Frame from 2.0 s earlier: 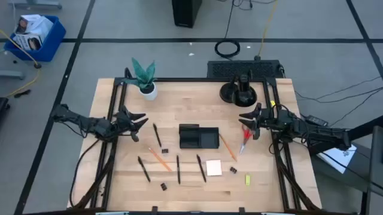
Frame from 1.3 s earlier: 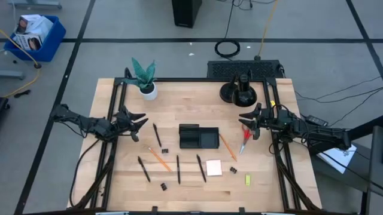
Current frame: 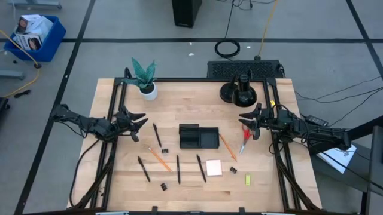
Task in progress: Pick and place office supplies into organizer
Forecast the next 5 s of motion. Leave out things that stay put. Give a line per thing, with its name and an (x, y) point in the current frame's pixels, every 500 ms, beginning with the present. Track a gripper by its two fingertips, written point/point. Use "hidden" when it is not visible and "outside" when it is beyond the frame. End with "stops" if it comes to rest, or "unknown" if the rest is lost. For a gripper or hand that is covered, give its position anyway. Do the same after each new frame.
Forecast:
robot's left gripper: (147, 115)/(148, 119) (147, 115)/(148, 119) (147, 115)/(148, 119) (147, 115)/(148, 119) (147, 115)/(148, 119) (146, 114)/(148, 118) (146, 114)/(148, 118) (143, 113)/(144, 117) (148, 123)/(148, 130) (151, 124)/(152, 131) (152, 124)/(153, 130)
robot's right gripper: (238, 121)/(238, 117) (238, 121)/(238, 117) (238, 121)/(238, 117) (238, 121)/(238, 117) (238, 121)/(238, 117) (238, 120)/(239, 116) (248, 126)/(247, 121) (270, 138)/(268, 132) (256, 138)/(253, 131) (247, 139)/(245, 132) (252, 148)/(253, 143)

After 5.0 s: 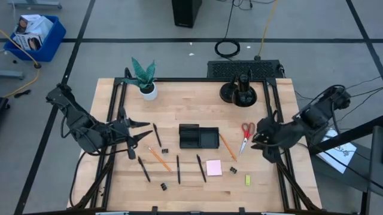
robot's right gripper: (252, 148)/(253, 143) (260, 143)/(263, 140) (268, 140)/(272, 139) (260, 138)/(264, 137) (258, 131)/(262, 131) (257, 131)/(261, 131) (251, 133)/(255, 133) (247, 139)/(251, 139) (251, 137)/(255, 137) (250, 131)/(254, 131) (250, 133)/(253, 133)

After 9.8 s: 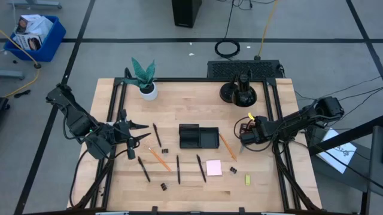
red-handled scissors: (247, 135) (247, 135) (247, 135) (247, 135) (247, 136) (247, 136) (247, 137) (247, 137) (240, 141) (233, 144) (227, 146)
robot's right gripper: (254, 129)/(257, 130) (252, 129)/(255, 130) (253, 129)/(255, 130) (252, 129)/(255, 129) (252, 129)/(255, 130) (253, 129)/(254, 129) (253, 130)/(254, 130) (252, 131)/(252, 131) (242, 132)/(243, 132) (237, 136)/(238, 136) (227, 138)/(227, 138)

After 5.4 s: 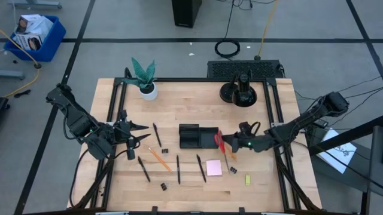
red-handled scissors: (221, 147) (223, 149) (224, 152) (230, 162) (236, 170) (242, 178) (236, 170) (222, 151) (211, 135) (209, 123) (212, 111)
robot's right gripper: (220, 137)/(220, 137) (220, 139)/(220, 139) (222, 144)/(222, 143) (227, 155)/(227, 155) (238, 171)/(238, 170) (242, 176)/(241, 175) (225, 162)/(225, 161) (214, 139)/(214, 138) (211, 128)/(212, 128) (212, 112)/(213, 112) (217, 100)/(218, 100)

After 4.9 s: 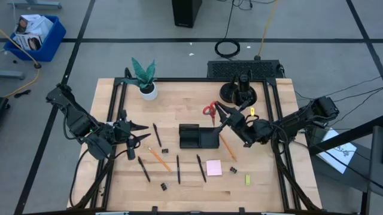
red-handled scissors: (211, 112) (212, 108) (211, 109) (209, 110) (209, 109) (208, 108) (208, 106) (201, 107) (189, 109) (184, 110) (183, 110)
robot's right gripper: (216, 102)/(216, 102) (218, 99)/(218, 99) (217, 100)/(218, 99) (214, 102)/(215, 101) (213, 97)/(213, 97) (212, 96)/(212, 96) (212, 96)/(212, 96) (208, 98)/(208, 98) (193, 99)/(194, 99) (188, 99)/(188, 99) (187, 100)/(187, 100)

